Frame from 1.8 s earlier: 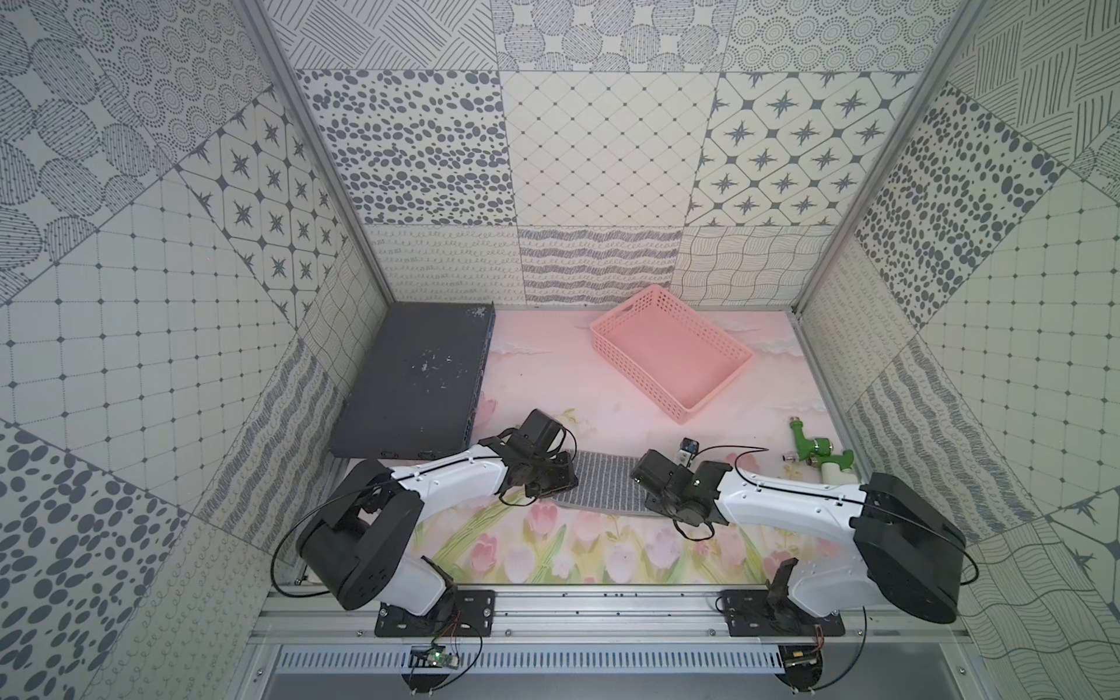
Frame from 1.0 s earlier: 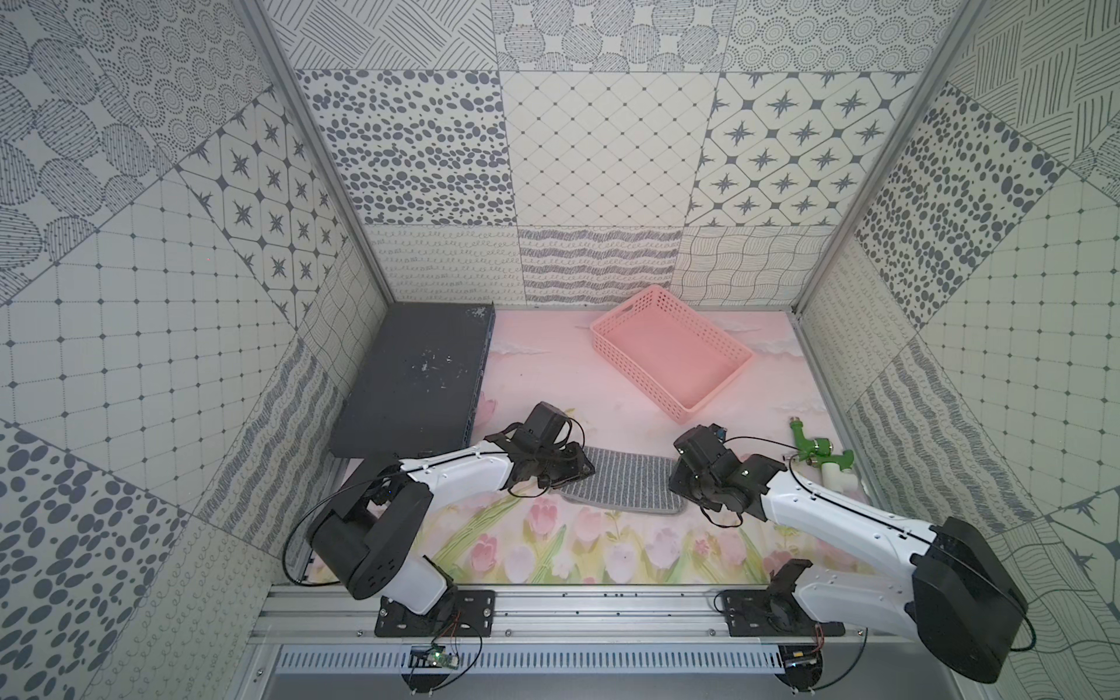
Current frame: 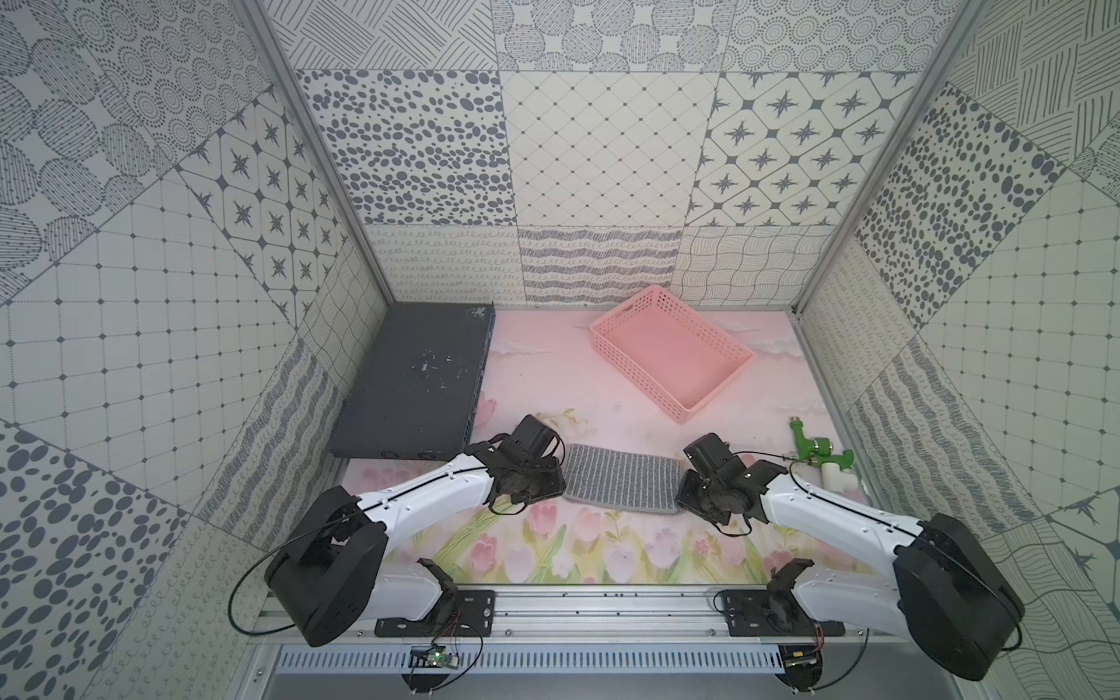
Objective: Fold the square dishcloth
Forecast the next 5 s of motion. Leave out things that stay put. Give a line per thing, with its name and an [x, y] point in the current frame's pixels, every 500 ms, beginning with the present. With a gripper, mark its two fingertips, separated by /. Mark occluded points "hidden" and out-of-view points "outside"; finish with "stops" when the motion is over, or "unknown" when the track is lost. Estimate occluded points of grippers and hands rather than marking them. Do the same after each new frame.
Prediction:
grey striped dishcloth: [623, 480] [623, 480] [616, 474] [605, 472] [599, 472] stops
robot's right gripper: [678, 498]/[691, 505] [677, 496]/[681, 499] [663, 475]/[665, 475] [640, 462]/[642, 462] [611, 465]/[612, 465] [588, 468]/[591, 468] [577, 469]/[581, 469] [568, 471]/[575, 470] [562, 467]/[571, 467] [562, 464]/[572, 465] [559, 474]/[569, 475]

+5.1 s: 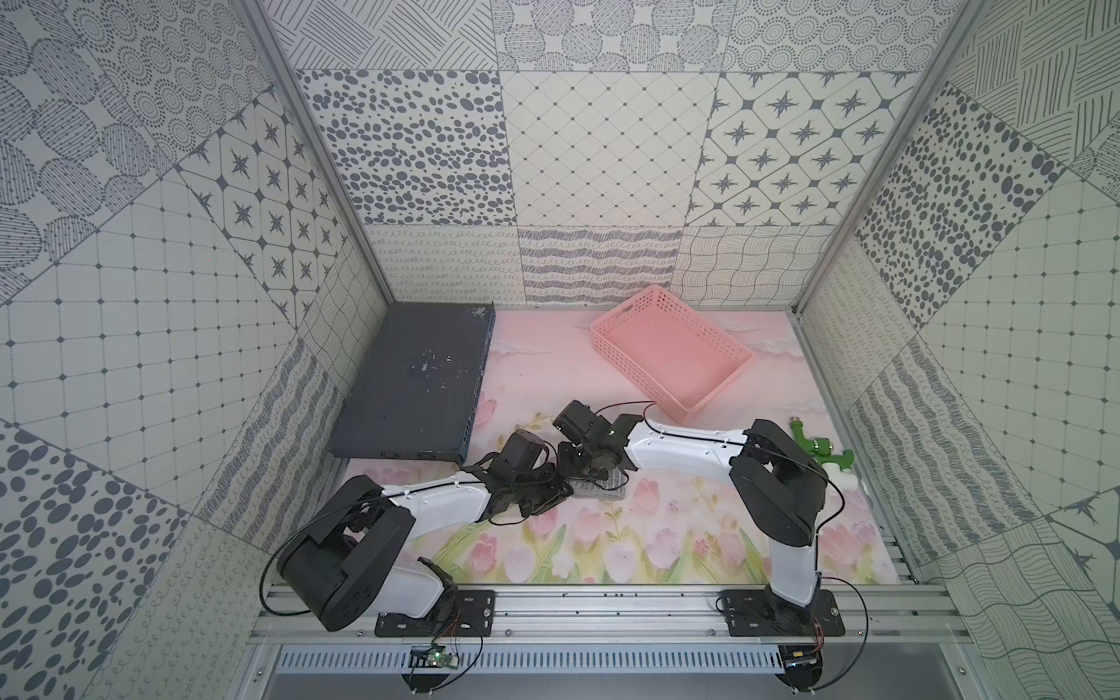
robot's left gripper: [565, 495]/[571, 491] [564, 492]/[572, 487] [559, 486]/[567, 480] [580, 467]/[588, 463] [598, 454]/[605, 451] [580, 446]/[587, 441] [585, 452]/[591, 448] [577, 482]/[582, 479] [573, 484]/[578, 481] [573, 478]/[581, 474] [582, 452]/[589, 448]
robot's right gripper: [558, 473]/[568, 474] [551, 453]/[565, 454] [597, 453]/[606, 455] [610, 474]/[614, 477] [605, 481]/[609, 484] [604, 482]/[608, 485] [604, 442]/[608, 445] [605, 453]/[609, 456] [606, 440]/[609, 444] [605, 429]/[608, 433] [596, 445]/[600, 448]

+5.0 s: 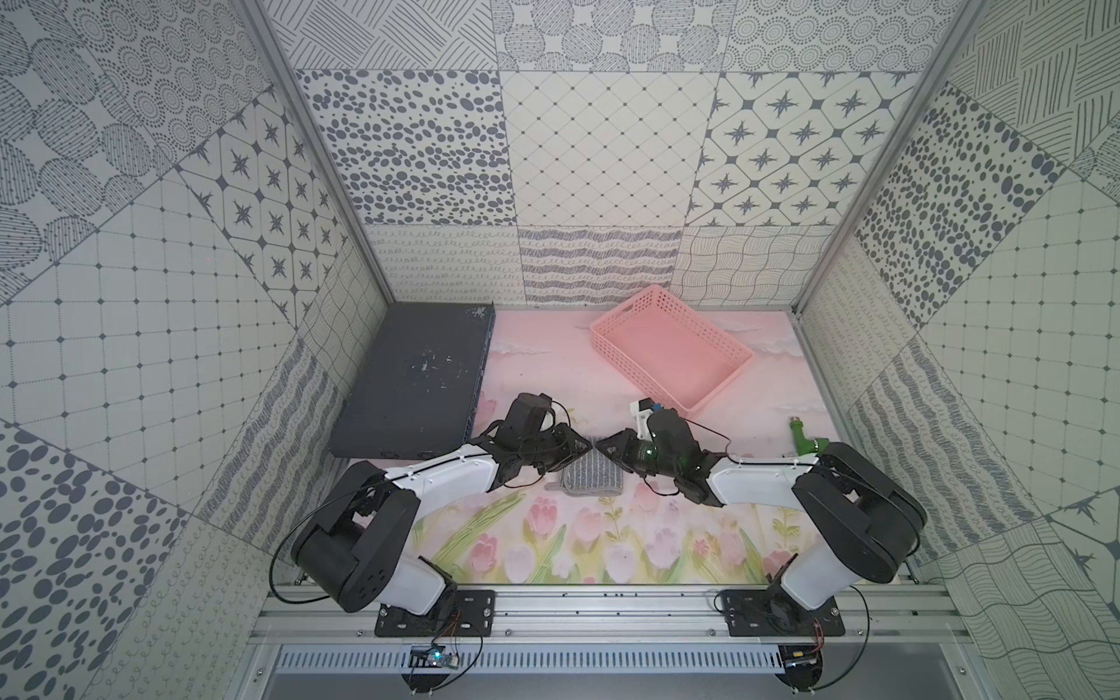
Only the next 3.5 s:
robot's left gripper: [582, 452]/[589, 448] [575, 449]/[581, 445] [570, 448]/[579, 442] [556, 432]/[580, 417] [507, 423]/[543, 409] [462, 424]/[501, 410] [449, 423]/[488, 413] [455, 422]/[494, 418]
robot's right gripper: [596, 445]/[600, 448] [594, 480]/[598, 483] [590, 483]/[595, 487] [603, 438]/[628, 446] [704, 409]/[745, 425] [742, 415]/[789, 428] [742, 407]/[785, 417] [730, 400]/[770, 407]

